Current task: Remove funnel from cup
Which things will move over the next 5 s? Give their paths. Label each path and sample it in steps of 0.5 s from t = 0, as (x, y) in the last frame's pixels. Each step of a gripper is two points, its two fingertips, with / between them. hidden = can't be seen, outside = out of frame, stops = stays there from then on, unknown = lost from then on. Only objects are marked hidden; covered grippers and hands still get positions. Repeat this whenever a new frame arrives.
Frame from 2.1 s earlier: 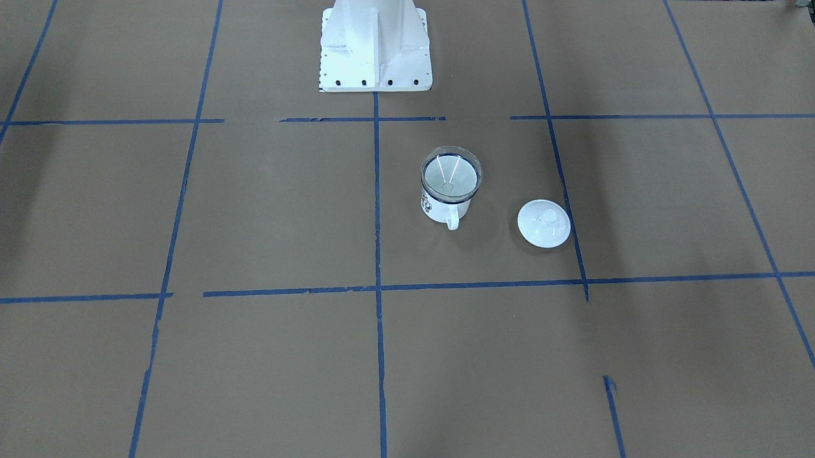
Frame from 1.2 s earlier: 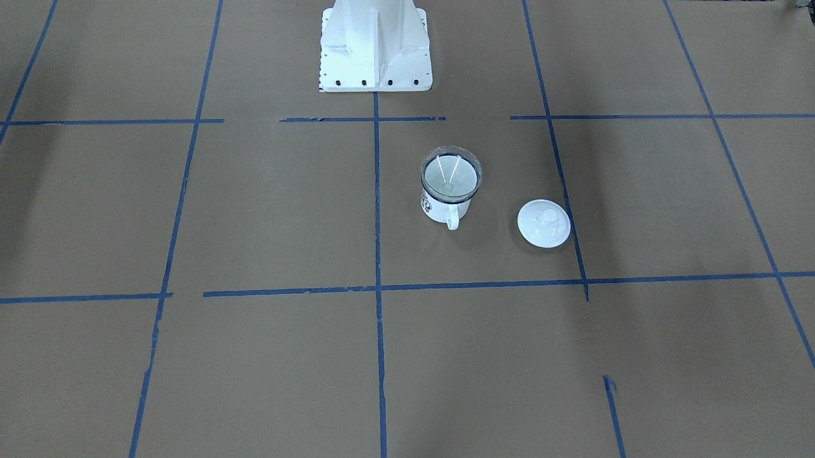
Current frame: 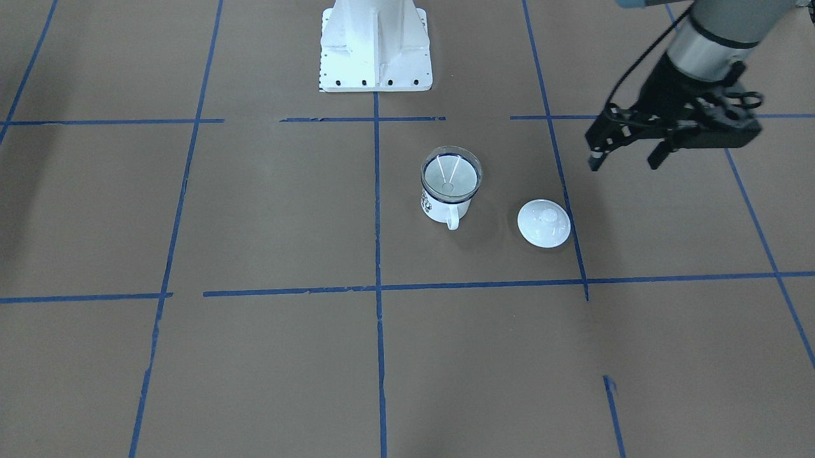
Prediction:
clear plastic funnel: (451, 176) (451, 176) (451, 176) (451, 176) (451, 176) (453, 176) (455, 173) (459, 159) (470, 151) (502, 162) (527, 191)
robot's left gripper: (656, 168)/(602, 169) (537, 168)/(486, 171) (492, 172)/(443, 175) (465, 174)/(419, 178) (450, 171)/(411, 174) (433, 178)/(421, 179) (427, 177)/(421, 178) (425, 169)/(421, 169) (448, 137)/(444, 137) (490, 143)/(485, 144) (502, 244)/(499, 245)

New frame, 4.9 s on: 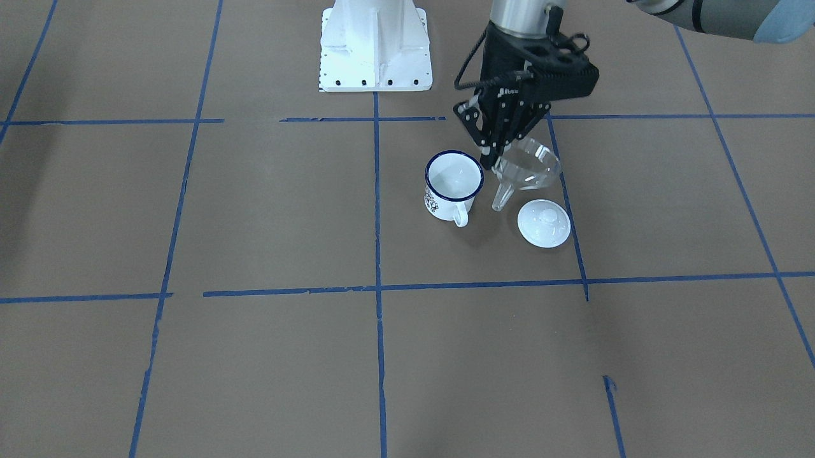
clear plastic funnel: (525, 169) (532, 244) (539, 315) (539, 321) (539, 327) stops
robot's left gripper: (496, 216)/(492, 217) (523, 299)/(521, 301) (536, 330)/(535, 332) (543, 335)/(543, 337) (544, 336)/(544, 338) (545, 325)/(539, 337) (545, 298)/(530, 314) (557, 243)/(530, 255) (559, 223)/(519, 229) (569, 212)/(526, 215) (575, 210)/(531, 211)

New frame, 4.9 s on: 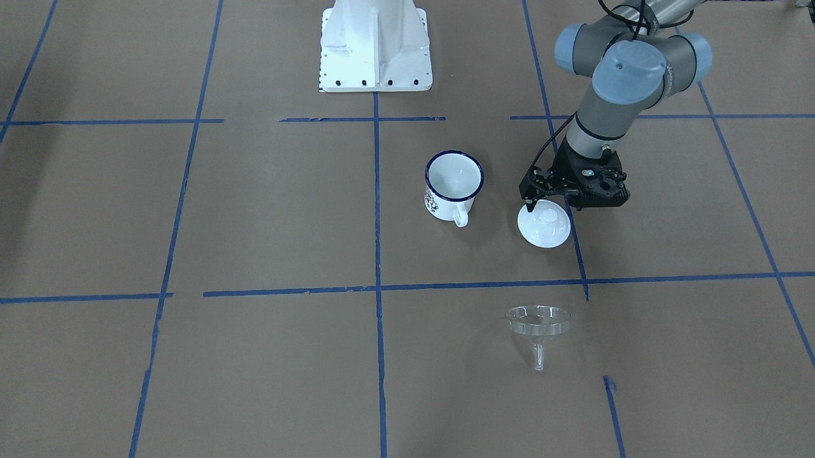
white round lid: (544, 224) (544, 224) (544, 224) (544, 224) (544, 224) (544, 224) (545, 224) (547, 222) (553, 199) (544, 178) (511, 167)
robot's left gripper: (574, 210)/(530, 211) (575, 216)/(531, 217) (571, 221)/(531, 223) (572, 221)/(534, 223) (571, 218)/(533, 219) (568, 217)/(534, 219) (565, 218)/(536, 219) (560, 219)/(540, 220) (557, 204)/(540, 205) (573, 168)/(554, 170) (518, 157)/(499, 161)

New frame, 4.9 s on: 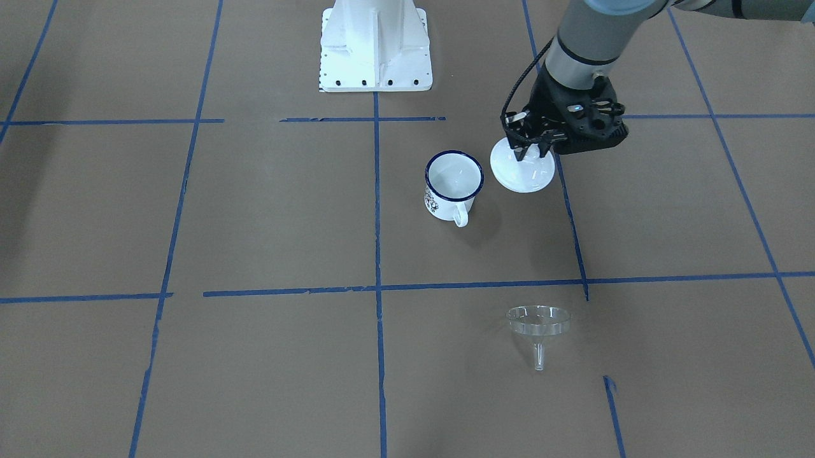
white round lid: (522, 164) (486, 174) (462, 180) (460, 177) (459, 174) (458, 172) stops
robot's left gripper: (540, 157)/(521, 160) (485, 169)/(468, 173) (473, 173)/(456, 177) (467, 168)/(450, 172) (471, 168)/(454, 172) (469, 165)/(452, 169) (467, 163)/(450, 167) (466, 163)/(449, 167) (473, 158)/(441, 165) (480, 154)/(435, 164) (477, 153)/(432, 162)

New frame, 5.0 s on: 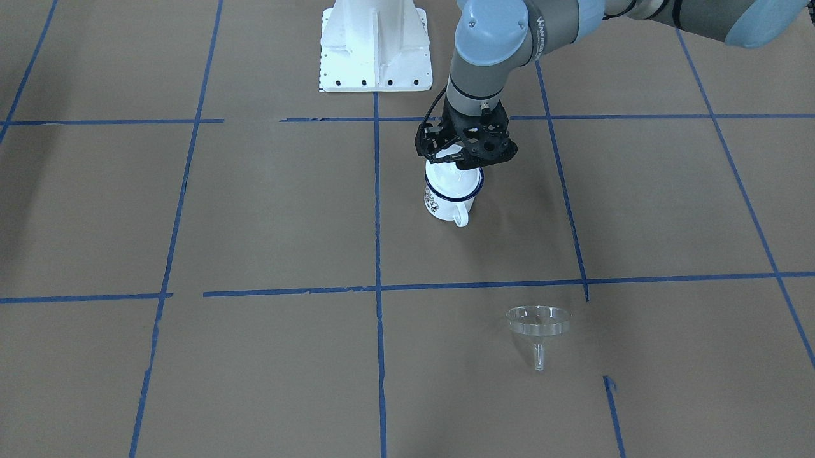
robot's left gripper: (477, 153)/(432, 162) (474, 150)/(430, 160) (474, 149)/(431, 160) (474, 149)/(431, 160) (473, 147)/(430, 157) (495, 143)/(448, 153) (590, 168)/(535, 174) (765, 206)/(699, 204) outside outside outside

